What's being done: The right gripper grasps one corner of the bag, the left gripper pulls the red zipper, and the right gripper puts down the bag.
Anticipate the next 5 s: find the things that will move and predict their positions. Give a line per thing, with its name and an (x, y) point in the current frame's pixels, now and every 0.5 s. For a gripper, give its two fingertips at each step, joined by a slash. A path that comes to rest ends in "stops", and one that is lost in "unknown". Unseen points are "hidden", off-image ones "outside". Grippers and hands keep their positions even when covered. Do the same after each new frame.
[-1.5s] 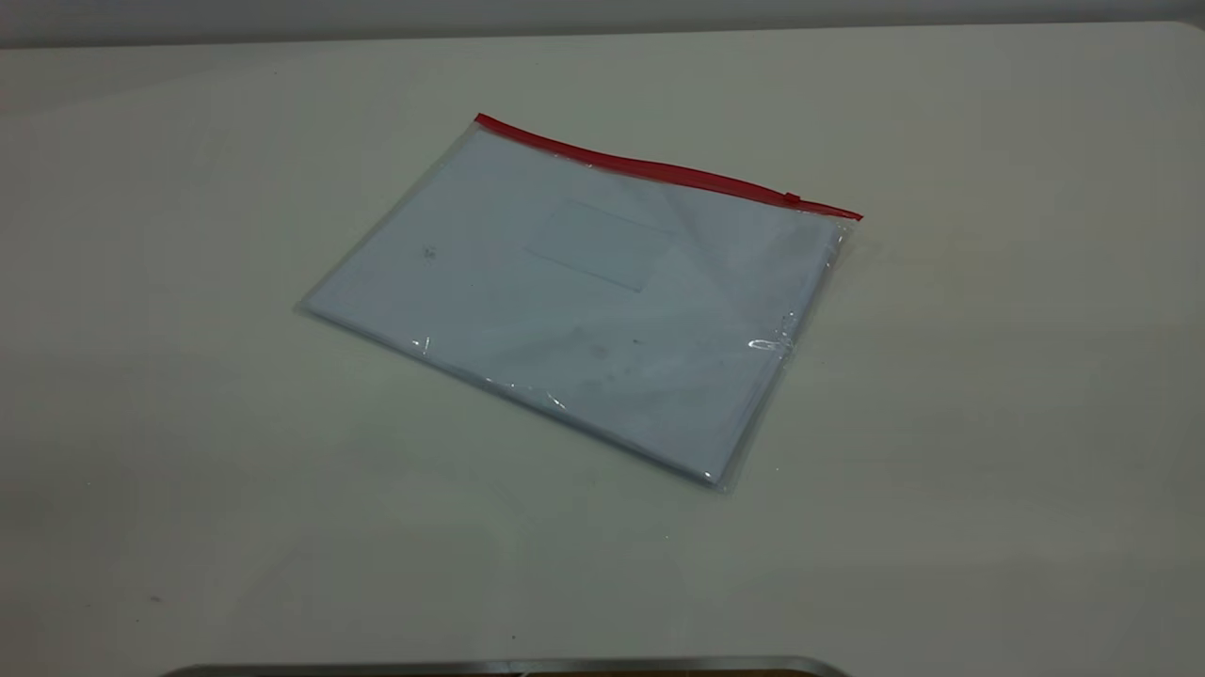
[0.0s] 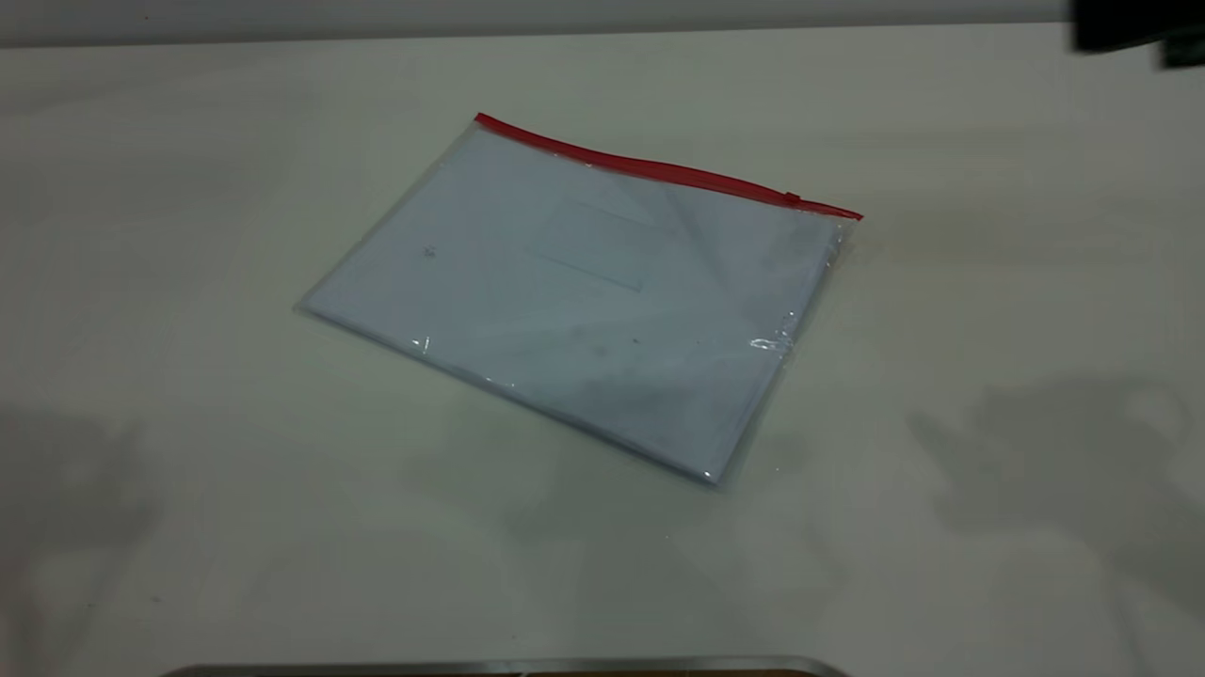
clear plastic bag with red zipper: (589, 290) (589, 290) (589, 290) (586, 289) (582, 288) (562, 290) (699, 301) (616, 303) (567, 305) stops
robot's left gripper: outside outside outside outside outside outside outside outside (606, 47)/(624, 58) (646, 69)/(666, 78) (661, 80)/(671, 84)
robot's right gripper: (1085, 28)/(1163, 45) (868, 166)/(924, 186) (873, 182)/(914, 207) (829, 221)/(868, 246) (761, 223)/(797, 244) (754, 224)/(756, 225) (823, 138)/(825, 138) (689, 123)/(691, 122) (679, 125)/(680, 125) stops

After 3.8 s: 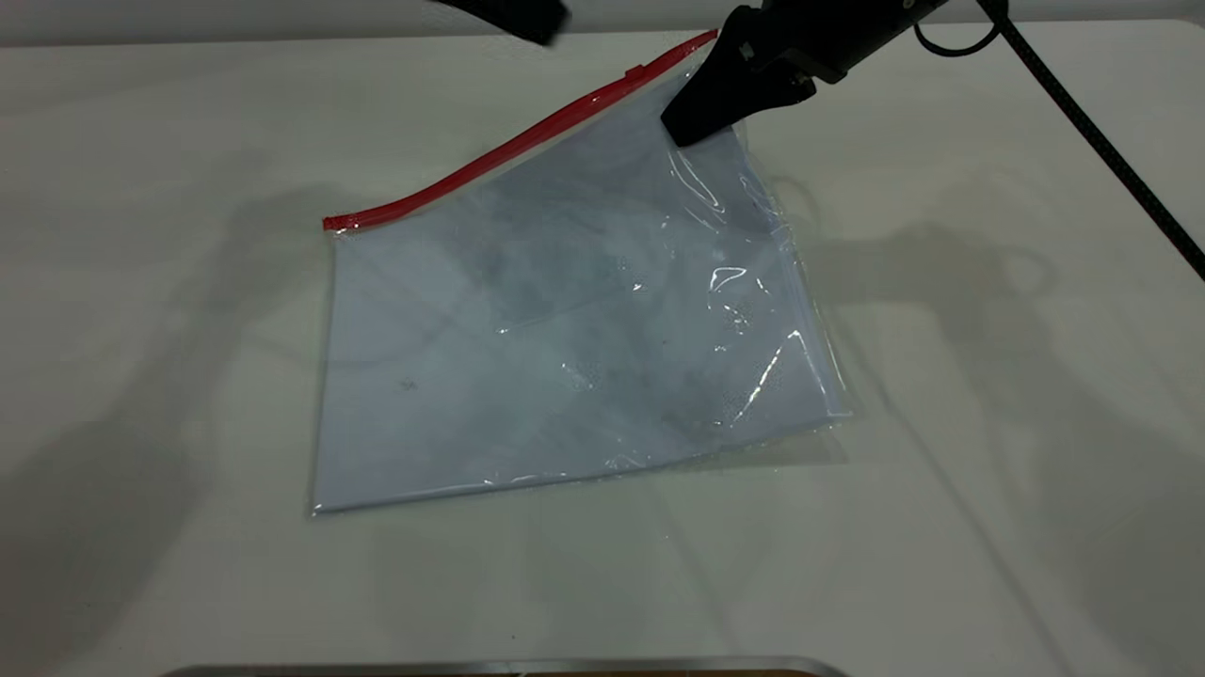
clear plastic bag with red zipper: (567, 305) (567, 305) (567, 305) (573, 300) (605, 274) (634, 244) (646, 201) (653, 187) (670, 175) (678, 166) (676, 165)
robot's left gripper: (547, 23)/(566, 30) (631, 62)/(650, 72) (656, 77)/(672, 85) (665, 79)/(671, 81) (674, 53)/(680, 55) (642, 68)/(647, 72) (538, 65)/(543, 68) (413, 126)/(418, 130) (379, 135)/(385, 140) (425, 36)/(440, 45) (461, 46)/(477, 55)
robot's right gripper: (679, 125)/(681, 125) (678, 126)/(680, 125) (677, 126)/(678, 126) (683, 123)/(684, 122) (714, 76)/(716, 75) (739, 49)/(741, 49) outside outside outside stops

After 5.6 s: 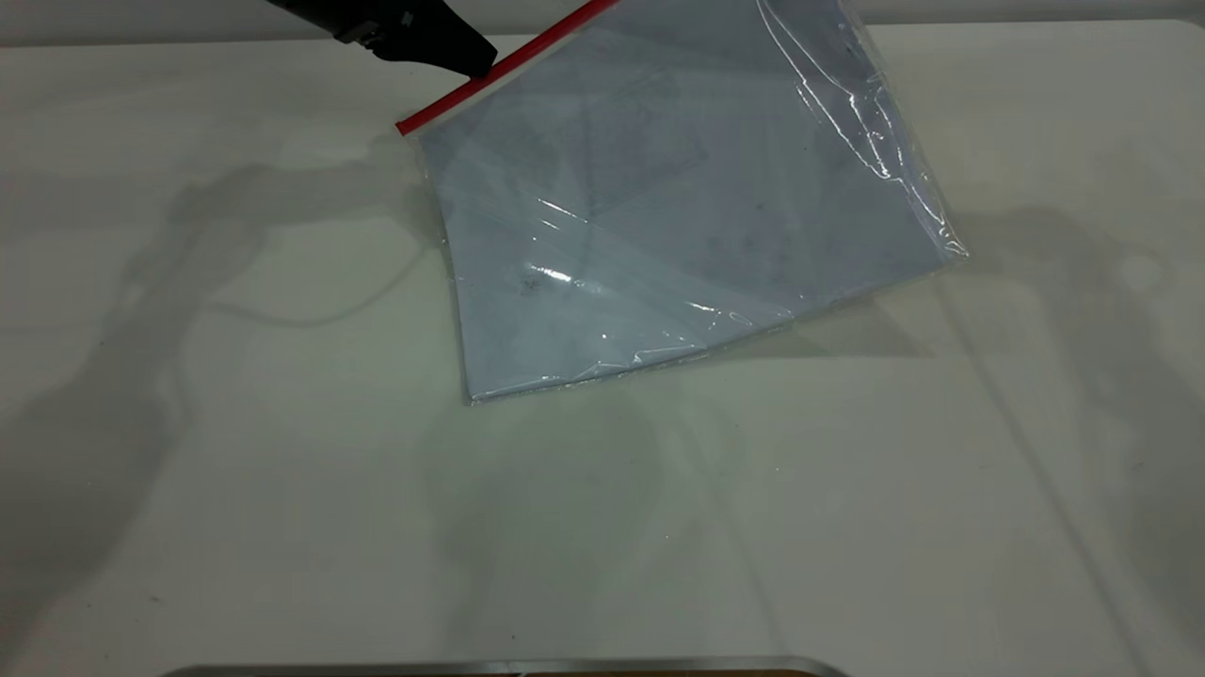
clear plastic bag with red zipper: (676, 165) (679, 168) (677, 169) (671, 165) (663, 182) (643, 231) (619, 271) stops
robot's left gripper: (476, 55)/(490, 64) (489, 79)/(501, 87) (485, 95)/(487, 97) (422, 127)/(424, 128) (395, 69)/(406, 74) outside outside stops
robot's right gripper: outside outside outside outside outside (738, 60)/(741, 61) (827, 154)/(875, 136) (1006, 25)/(1064, 31) outside outside outside

